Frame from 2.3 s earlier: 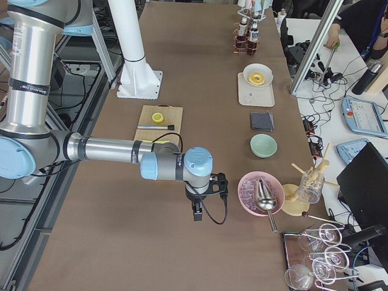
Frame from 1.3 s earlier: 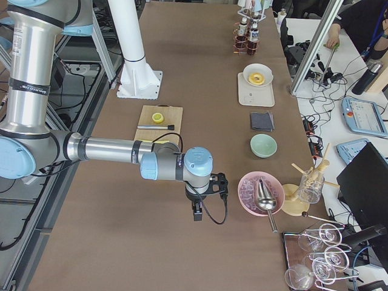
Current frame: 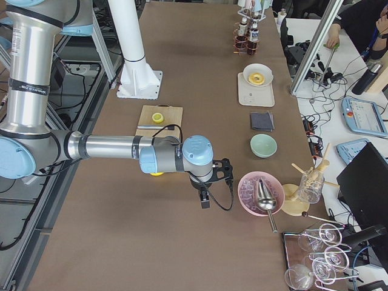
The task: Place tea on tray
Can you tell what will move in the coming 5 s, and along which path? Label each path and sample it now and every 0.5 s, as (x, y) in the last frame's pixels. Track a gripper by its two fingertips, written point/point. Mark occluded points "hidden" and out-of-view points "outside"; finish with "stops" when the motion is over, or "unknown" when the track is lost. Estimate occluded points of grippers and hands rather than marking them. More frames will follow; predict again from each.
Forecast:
robot's left gripper: outside outside outside outside/(229, 1) (235, 6)/(233, 11) (239, 14)/(238, 20) (243, 17)/(242, 22) (244, 19)/(243, 24) stops
robot's right gripper: (202, 182)/(205, 204) (197, 189)/(202, 210) (202, 188)/(208, 209) (207, 184)/(211, 205) stops

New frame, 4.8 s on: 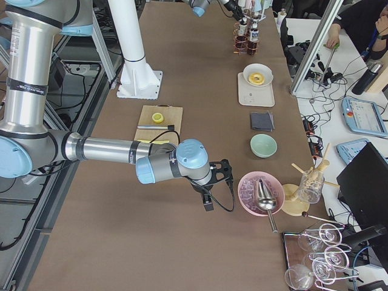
tea bottle with white cap: (241, 34) (241, 34) (241, 34) (241, 34) (241, 34) (241, 33) (242, 29) (244, 18) (243, 15) (239, 17) (233, 24)
robot's left gripper: (246, 19)/(245, 24) (246, 19)/(246, 23) (248, 18)/(247, 22) (248, 18)/(247, 22) (249, 19)/(249, 23) (249, 20)/(249, 23) (251, 18)/(250, 20) (254, 7)/(253, 8) outside outside (241, 12)/(240, 14)

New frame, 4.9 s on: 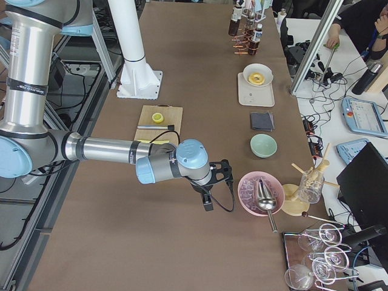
tea bottle with white cap: (236, 19) (217, 57) (211, 67) (207, 73) stops
robot's left gripper: (242, 10)/(241, 11) (229, 36)/(227, 38) (215, 55)/(212, 58) (212, 59)/(210, 62) (212, 59)/(209, 62) (215, 46)/(208, 53) (221, 35)/(215, 40) (222, 24)/(218, 29) (217, 12)/(214, 17) (218, 5)/(215, 10) (217, 5)/(214, 11)
robot's right gripper: (206, 185)/(210, 206) (206, 185)/(210, 206) (206, 185)/(211, 206) (206, 185)/(211, 206) (206, 185)/(211, 206) (206, 184)/(210, 205) (211, 176)/(215, 197) (216, 156)/(219, 177) (222, 131)/(224, 149) (231, 98)/(235, 113) (221, 68)/(223, 81)

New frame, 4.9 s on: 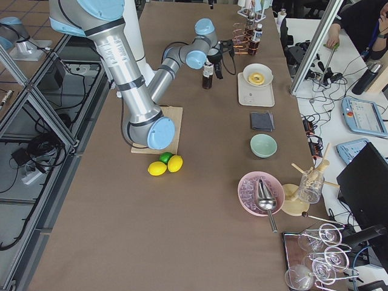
tea bottle with white cap: (207, 73) (207, 73) (207, 73) (207, 73) (207, 73) (207, 73) (207, 73) (207, 73) (207, 73) (209, 73) (216, 70)
robot's right gripper: (223, 72)/(225, 86) (211, 56)/(211, 67) (209, 54)/(208, 64) (209, 54)/(209, 63) (210, 56)/(209, 64) (210, 58)/(210, 65) (210, 58)/(210, 65) (212, 59)/(211, 65) (212, 59)/(212, 65) (212, 61)/(212, 64) (216, 58)/(216, 61)

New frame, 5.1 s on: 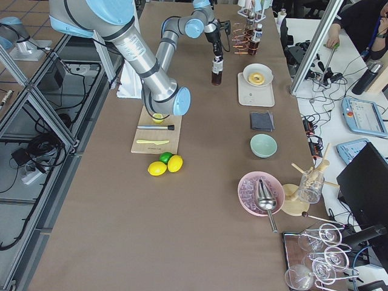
tea bottle with white cap: (217, 70) (233, 75) (250, 80) (257, 84) stops
robot's left gripper: (218, 6)/(214, 12) (217, 6)/(214, 11) (215, 7)/(212, 12) (214, 7)/(211, 11) (215, 7)/(211, 11) (215, 7)/(211, 11) (215, 7)/(212, 11) (214, 6)/(211, 10) (212, 6)/(210, 9) (217, 0)/(214, 4) outside
robot's right gripper: (218, 57)/(218, 61) (239, 57)/(239, 61) (261, 65)/(261, 68) (265, 70)/(265, 74) (265, 72)/(265, 75) (264, 73)/(264, 76) (265, 67)/(265, 75) (270, 59)/(269, 71) (273, 69)/(273, 84) (249, 123)/(252, 140) (210, 184)/(214, 204)

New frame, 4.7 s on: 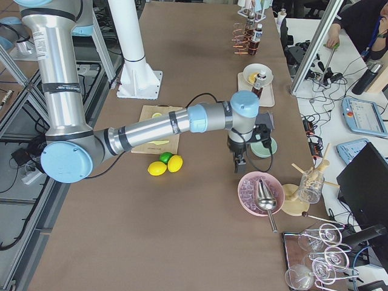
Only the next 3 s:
robot's right gripper: (237, 146)/(241, 165) (202, 192)/(205, 213) (197, 198)/(200, 219) (198, 194)/(200, 215) stops

